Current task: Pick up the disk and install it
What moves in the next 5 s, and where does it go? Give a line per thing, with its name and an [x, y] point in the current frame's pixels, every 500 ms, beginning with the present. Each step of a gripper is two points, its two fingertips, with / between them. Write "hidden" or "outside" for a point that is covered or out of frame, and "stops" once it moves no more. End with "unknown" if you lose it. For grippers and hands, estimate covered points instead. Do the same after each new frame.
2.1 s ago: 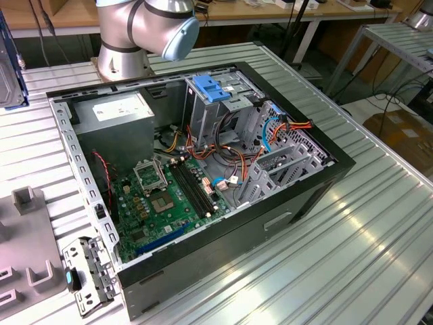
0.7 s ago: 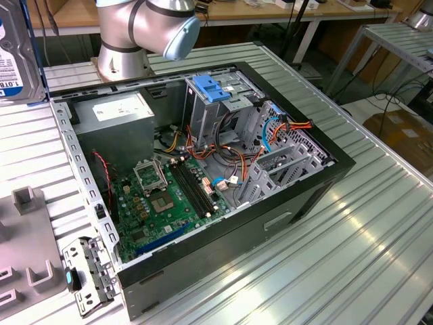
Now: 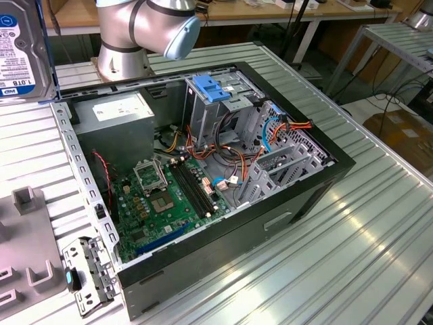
hard disk in blue caddy: [20, 49] [22, 51] [24, 52] [26, 52] [30, 52] [35, 51] [40, 51] [46, 51] [51, 51] [60, 50] [76, 49]
gripper: outside outside outside outside outside outside outside outside/[2, 31] [6, 18]/[10, 31] [18, 17]/[22, 30] [40, 16]/[45, 28]

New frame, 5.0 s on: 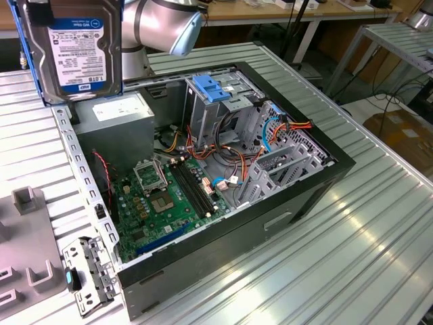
hard disk in blue caddy: [76, 49] [81, 49] [85, 50] [88, 51] [91, 53] [101, 51] [111, 51] [121, 51] [133, 50] [141, 50] [142, 50]
gripper: [40, 16]/[45, 28] [47, 16]/[52, 28] [50, 17]/[56, 29] [53, 19]/[58, 31] [56, 20]/[62, 33] [69, 20]/[75, 32] [84, 19]/[90, 30] [94, 20]/[101, 31] [107, 20]/[114, 31] [115, 20]/[122, 31] [115, 20]/[123, 31]

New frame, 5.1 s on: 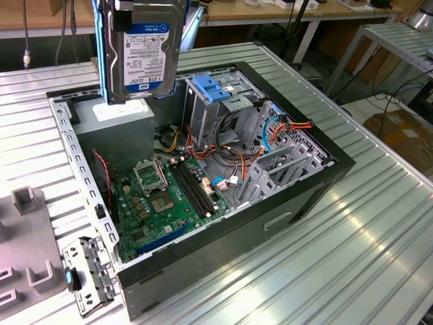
hard disk in blue caddy: [142, 50] [143, 51] [144, 51] [145, 52] [146, 53] [148, 53] [151, 54] [151, 54] [151, 55] [152, 56] [165, 68]
gripper: [115, 20]/[123, 31] [116, 21]/[124, 32] [118, 22]/[125, 34] [118, 22]/[126, 34] [120, 23]/[127, 35] [122, 24]/[130, 35] [125, 24]/[133, 36] [125, 24]/[133, 36] [125, 24]/[133, 36] [127, 27]/[136, 39] [142, 46]/[152, 60]

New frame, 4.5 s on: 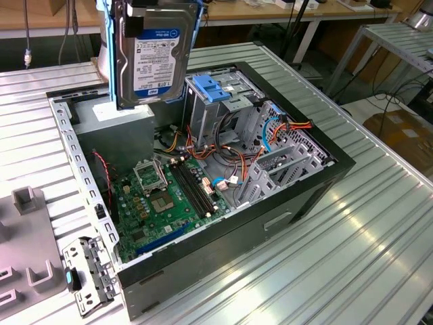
hard disk in blue caddy: [152, 56] [165, 68] [185, 77] [201, 76] [210, 76] [214, 78] [218, 81] [224, 84] [229, 84] [234, 88] [240, 92]
gripper: [127, 27]/[136, 39] [142, 46]/[152, 60] [163, 49]/[173, 62] [181, 49]/[191, 61] [191, 49]/[201, 61] [195, 52]/[205, 64] [199, 56]/[210, 68] [202, 59]/[213, 71] [210, 58]/[221, 70] [214, 61]/[225, 73] [223, 72]/[235, 85]

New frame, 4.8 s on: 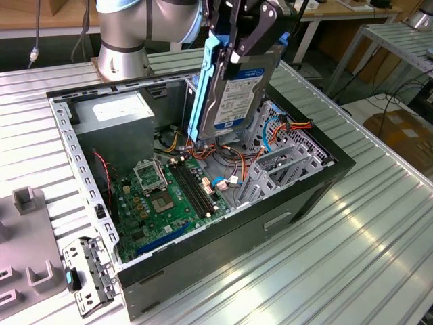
hard disk in blue caddy: [236, 90] [246, 95] [255, 100] [265, 105] [272, 108] [279, 108] [287, 110] [297, 114] [302, 116] stops
gripper: [218, 66]/[230, 79] [228, 77]/[241, 90] [237, 81]/[250, 94] [249, 81]/[262, 94] [257, 84]/[270, 97] [265, 85]/[278, 97] [272, 86]/[285, 99] [284, 93]/[296, 105] [290, 95]/[303, 107] stops

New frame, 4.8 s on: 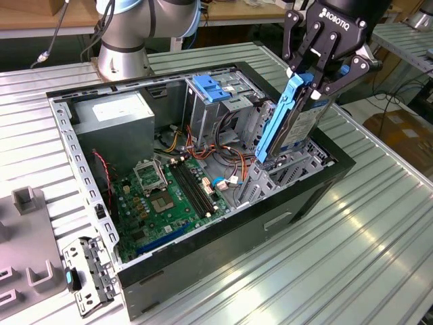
hard disk in blue caddy: [303, 117] [304, 117] [305, 117] [305, 118] [303, 121] [301, 124] [300, 126] [299, 127] [298, 129] [297, 132] [279, 166]
gripper: [291, 96]/[304, 108] [291, 96]/[304, 108] [292, 96]/[304, 108] [293, 98]/[306, 110] [292, 101]/[304, 113] [289, 106]/[302, 117] [289, 108]/[302, 119] [289, 107]/[302, 118] [289, 109]/[301, 121] [288, 113]/[300, 125] [288, 113]/[300, 125]

